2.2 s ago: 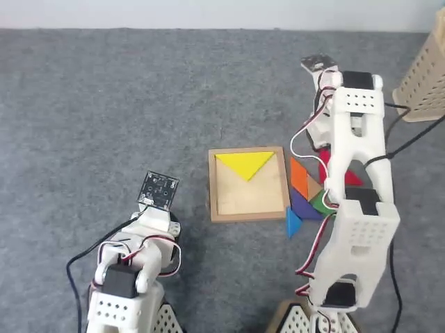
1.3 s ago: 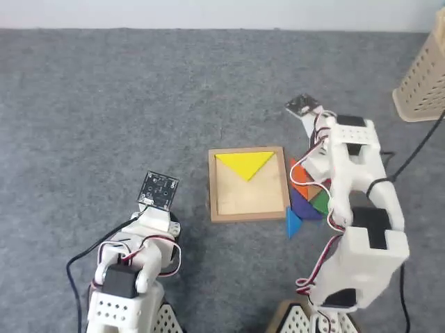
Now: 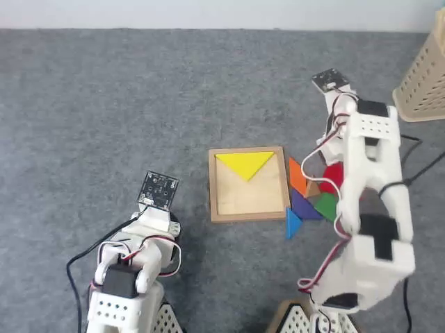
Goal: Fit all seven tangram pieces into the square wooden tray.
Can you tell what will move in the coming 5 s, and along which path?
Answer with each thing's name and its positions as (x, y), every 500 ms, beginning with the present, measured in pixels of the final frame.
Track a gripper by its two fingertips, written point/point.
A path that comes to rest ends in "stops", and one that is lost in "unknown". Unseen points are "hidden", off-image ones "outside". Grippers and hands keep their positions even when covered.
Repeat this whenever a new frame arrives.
large red triangle: (337, 182) (336, 195) (333, 206) (335, 205) (333, 195) (332, 194) (331, 195) stops
right gripper: (332, 168)/(350, 160) (333, 183)/(350, 175) (329, 199)/(347, 193) (327, 188)/(346, 192) (331, 177)/(349, 185) (336, 177)/(354, 185) (340, 175)/(357, 183) (343, 171)/(360, 180) (346, 167)/(363, 177) (338, 186)/(357, 182) (328, 210)/(348, 190)

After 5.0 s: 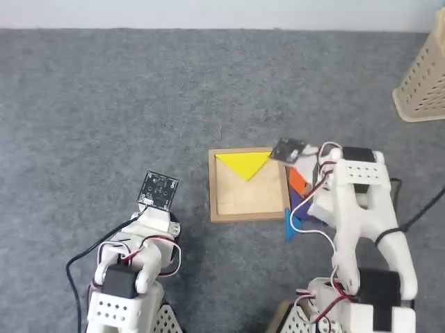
large red triangle: (331, 198) (331, 196) (330, 180) (331, 171) (338, 168) (313, 171) (265, 179) (260, 180) (266, 183) (270, 189) (270, 189)
small brown triangle: (311, 187) (311, 186) (310, 178) stops
right gripper: (328, 210)/(348, 190) (324, 207)/(341, 187) (323, 188)/(339, 171) (323, 178)/(339, 164) (330, 173)/(345, 162) (304, 172)/(319, 163) (255, 179)/(271, 171) (250, 181)/(266, 173) (255, 186)/(272, 178) (258, 194)/(275, 183) (257, 187)/(277, 176)

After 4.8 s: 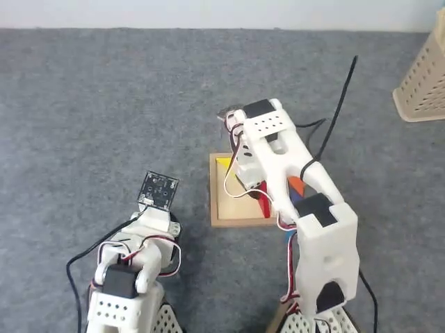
right gripper: (257, 196)/(277, 184) (257, 173)/(277, 164) (268, 150)/(282, 144) (292, 176)/(301, 174) (295, 178)/(302, 178) (277, 176)/(284, 173) (274, 186)/(281, 183) (287, 183)/(294, 181) (291, 179)/(298, 178) (293, 176)/(300, 174) (301, 173)/(310, 171)

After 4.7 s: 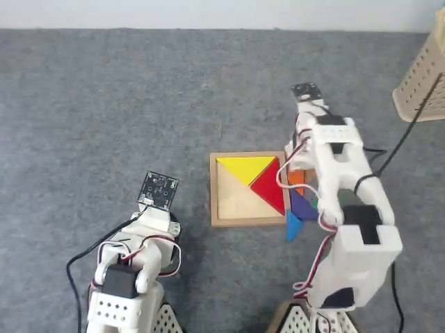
orange parallelogram: (296, 175) (298, 176) (301, 176) (305, 175) (309, 173) (314, 173) (313, 173) (310, 173) stops
small brown triangle: (309, 176) (311, 176) (314, 176) (318, 177) (321, 177) (324, 179) stops
right gripper: (298, 171)/(305, 169) (304, 174)/(313, 173) (306, 177)/(318, 175) (304, 178)/(317, 176) (302, 180)/(317, 177) (308, 171)/(326, 168) (305, 170)/(325, 166) (301, 173)/(321, 167) (300, 176)/(319, 167) (301, 175)/(319, 167) (303, 173)/(320, 165)

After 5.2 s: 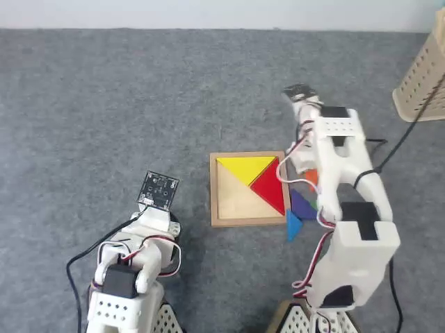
orange parallelogram: (311, 176) (311, 176) (310, 176) (302, 181) (305, 183) (305, 175) (259, 177) (237, 180) (231, 183) stops
right gripper: (304, 172)/(321, 164) (299, 178)/(319, 167) (298, 180)/(317, 169) (293, 185)/(311, 173) (297, 184)/(311, 175) (298, 175)/(311, 168) (253, 179)/(266, 172) (230, 182)/(243, 174) (223, 184)/(237, 175) (222, 186)/(237, 176) (230, 178)/(245, 169)

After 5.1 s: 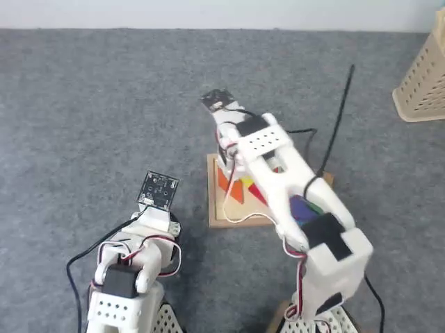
orange parallelogram: (230, 185) (229, 186) (233, 189) (239, 193) (245, 196) (244, 200) (248, 204) (250, 207) (254, 208) (258, 209) (259, 209)
right gripper: (233, 176)/(248, 166) (237, 189)/(247, 183) (241, 194)/(249, 188) (245, 197)/(253, 192) (250, 200)/(256, 195) (247, 202)/(253, 198) (245, 198)/(251, 193) (246, 207)/(252, 202) (262, 206)/(268, 201) (281, 209)/(287, 205) (311, 210)/(318, 208)

